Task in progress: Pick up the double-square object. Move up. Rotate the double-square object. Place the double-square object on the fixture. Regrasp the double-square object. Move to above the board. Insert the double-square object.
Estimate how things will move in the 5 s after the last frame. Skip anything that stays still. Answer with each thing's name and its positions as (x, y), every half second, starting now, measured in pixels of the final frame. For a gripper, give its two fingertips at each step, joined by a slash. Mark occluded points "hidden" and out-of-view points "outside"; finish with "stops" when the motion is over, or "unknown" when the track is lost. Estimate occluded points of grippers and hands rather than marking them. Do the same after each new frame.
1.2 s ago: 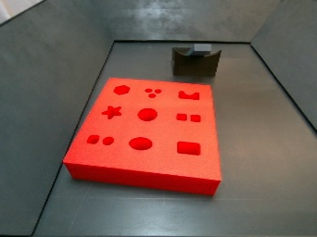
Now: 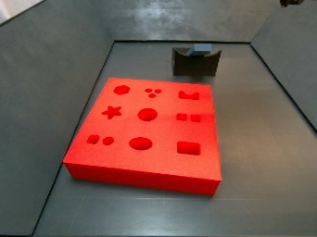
blue double-square peg: (199, 51) (199, 51) (199, 51) (199, 51) (194, 48) (188, 27) (181, 6) (172, 1) (161, 1) (151, 4) (152, 8)
gripper: outside outside (222, 22)/(188, 22) (217, 46)/(186, 47) (205, 54)/(192, 54) (196, 30)/(182, 31) (191, 5)/(175, 6) outside outside outside outside

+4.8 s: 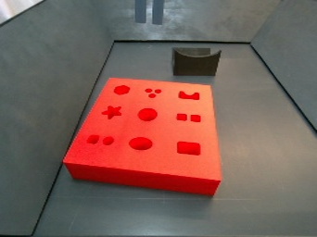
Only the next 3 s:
blue double-square peg: (150, 6) (156, 11) (182, 28) (199, 61) (203, 72) (202, 74) (198, 82)
gripper: outside outside outside (215, 56)/(189, 53) (218, 68)/(193, 65) (218, 68)/(193, 65) (213, 80)/(190, 77)

